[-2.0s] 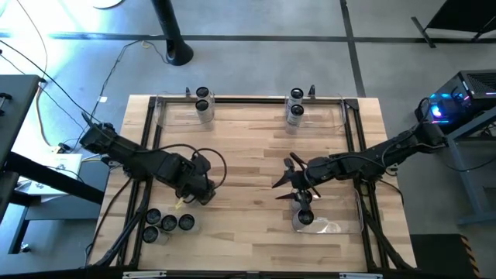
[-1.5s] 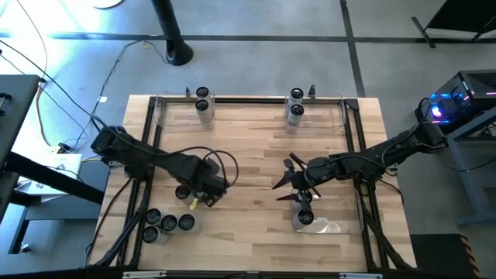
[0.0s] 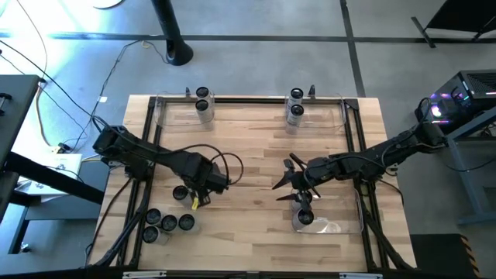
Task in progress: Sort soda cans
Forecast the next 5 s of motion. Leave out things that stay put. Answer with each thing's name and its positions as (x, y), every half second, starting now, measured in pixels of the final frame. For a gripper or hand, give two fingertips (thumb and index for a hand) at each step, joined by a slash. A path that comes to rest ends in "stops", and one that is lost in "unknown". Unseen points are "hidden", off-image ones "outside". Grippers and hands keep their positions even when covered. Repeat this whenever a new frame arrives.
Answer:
silver can with dark top: hidden hidden hidden (186, 108) (179, 103) (186, 100) stops
hand on the left: outside outside outside outside outside outside (161, 256)/(147, 242) (160, 252)/(147, 238) (158, 253)/(144, 239) (153, 263)/(140, 251) outside
robot's left gripper: (193, 175)/(197, 188) (204, 144)/(208, 157) (198, 118)/(200, 131) (178, 98)/(181, 111) (171, 95)/(172, 107) (182, 92)/(181, 103) (189, 91)/(189, 103) (190, 90)/(191, 102) (188, 89)/(189, 102) (181, 80)/(186, 94) (203, 98)/(211, 112)

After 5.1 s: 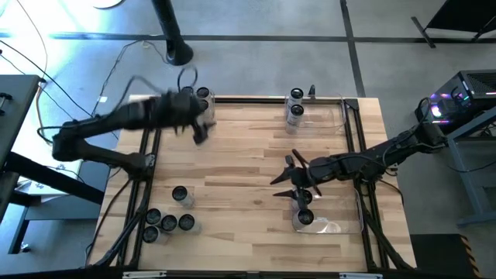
silver can with dark top: (183, 196) (183, 196) (183, 196) (183, 196) (183, 196) (183, 196) (183, 196) (202, 190) (222, 184) (235, 176) (249, 168)
robot's left gripper: (209, 107)/(216, 123) (210, 148)/(215, 167) (211, 161)/(216, 179) (231, 173)/(232, 191) (204, 167)/(208, 184) (176, 189)/(186, 202) (173, 189)/(184, 202) (181, 186)/(190, 199) (215, 173)/(222, 182) (249, 148)/(255, 159) (258, 150)/(264, 164)
robot's right gripper: (273, 195)/(270, 185) (268, 195)/(266, 184) (264, 198)/(261, 188) (264, 198)/(261, 188) (264, 198)/(261, 188) (266, 202)/(262, 192) (266, 202)/(262, 192) (266, 201)/(263, 191) (287, 171)/(287, 160) (292, 172)/(292, 162) (293, 172)/(293, 163)

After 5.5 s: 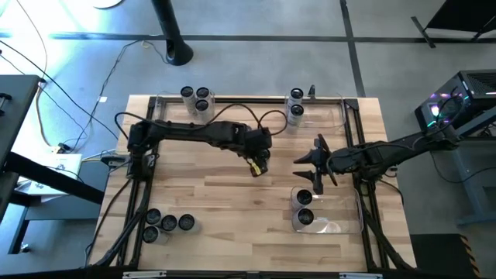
silver can with dark top: (262, 160) (262, 160) (262, 160) (262, 160) (263, 161) (263, 161) (265, 161) (267, 162) (270, 162) stops
robot's left gripper: (258, 149)/(264, 163) (245, 146)/(251, 161) (238, 155)/(246, 170) (244, 157)/(251, 171) (255, 159)/(262, 172) (258, 172)/(264, 186) (252, 174)/(258, 188) (260, 170)/(265, 184) (256, 169)/(262, 183) (266, 176)/(269, 192) (265, 167)/(270, 181)
robot's right gripper: (293, 173)/(294, 163) (282, 179)/(282, 168) (275, 182)/(273, 166) (258, 166)/(260, 151) (258, 161)/(263, 146) (276, 161)/(280, 146) (275, 166)/(280, 152) (272, 168)/(277, 155) (272, 167)/(277, 154) (273, 167)/(277, 154) (275, 162)/(281, 149)

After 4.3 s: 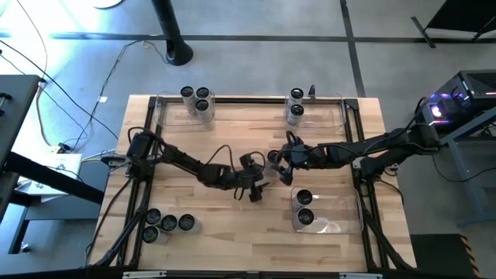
silver can with dark top: (272, 163) (274, 163) (273, 162) (273, 161) (280, 148) (294, 128) (308, 109) (311, 101) stops
robot's left gripper: (265, 169)/(269, 184) (263, 174)/(268, 188) (271, 169)/(275, 183) (270, 173)/(275, 188) (264, 173)/(270, 189) (265, 172)/(271, 187) (265, 174)/(271, 189) (265, 173)/(271, 188) (265, 173)/(271, 188) (265, 173)/(271, 188) (240, 176)/(240, 195)
robot's right gripper: (271, 167)/(276, 153) (275, 165)/(281, 152) (274, 161)/(279, 149) (272, 163)/(276, 152) (281, 138)/(285, 127) (316, 89)/(325, 81) (313, 100)/(321, 93) (306, 101)/(313, 95) (305, 104)/(315, 97) (311, 101)/(322, 93) (295, 138)/(298, 123)

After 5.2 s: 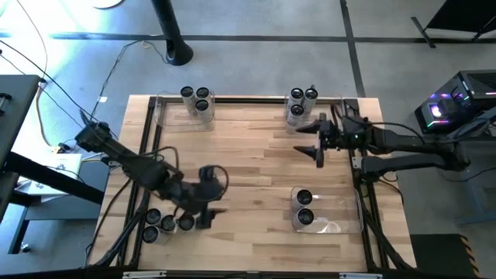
silver can with dark top: (189, 224) hidden (191, 224) (189, 224) (190, 225) (189, 224) (194, 218) (216, 197) (239, 175) (248, 168) (253, 172)
robot's left gripper: (227, 193)/(226, 212) (192, 214)/(196, 232) (196, 215)/(199, 233) (186, 210)/(190, 228) (188, 210)/(192, 228) (185, 209)/(190, 227) (186, 210)/(191, 227) (195, 207)/(198, 222) (237, 169)/(243, 181) (239, 158)/(247, 169) (247, 162)/(255, 173)
robot's right gripper: (293, 147)/(295, 131) (292, 150)/(295, 134) (292, 149)/(295, 133) (292, 150)/(295, 133) (292, 150)/(295, 134) (292, 150)/(295, 134) (292, 151)/(295, 135) (292, 151)/(295, 135) (292, 151)/(295, 135) (281, 161)/(283, 146) (275, 164)/(277, 149)

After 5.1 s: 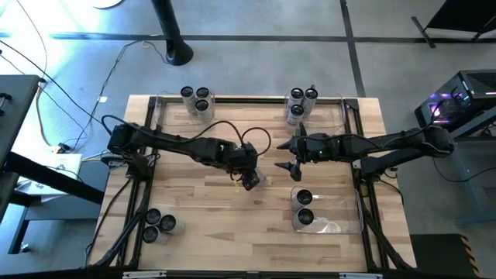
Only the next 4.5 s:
silver can with dark top: (254, 173) (248, 167) hidden hidden hidden (241, 168) (239, 167) (239, 167) (241, 168) (248, 164)
robot's left gripper: (248, 162)/(256, 173) (243, 157)/(251, 168) (237, 156)/(245, 168) (237, 159)/(245, 172) (236, 153)/(244, 167) (220, 160)/(231, 173) (225, 166)/(236, 177) (224, 170)/(235, 183) (229, 165)/(240, 177) (237, 174)/(246, 187)
robot's right gripper: (275, 164)/(277, 149) (275, 164)/(277, 149) (275, 164)/(277, 149) (275, 165)/(277, 150) (269, 172)/(270, 156) (240, 176)/(240, 159) (234, 171)/(235, 155) (234, 168)/(236, 152) (235, 172)/(237, 156) (238, 171)/(240, 159)

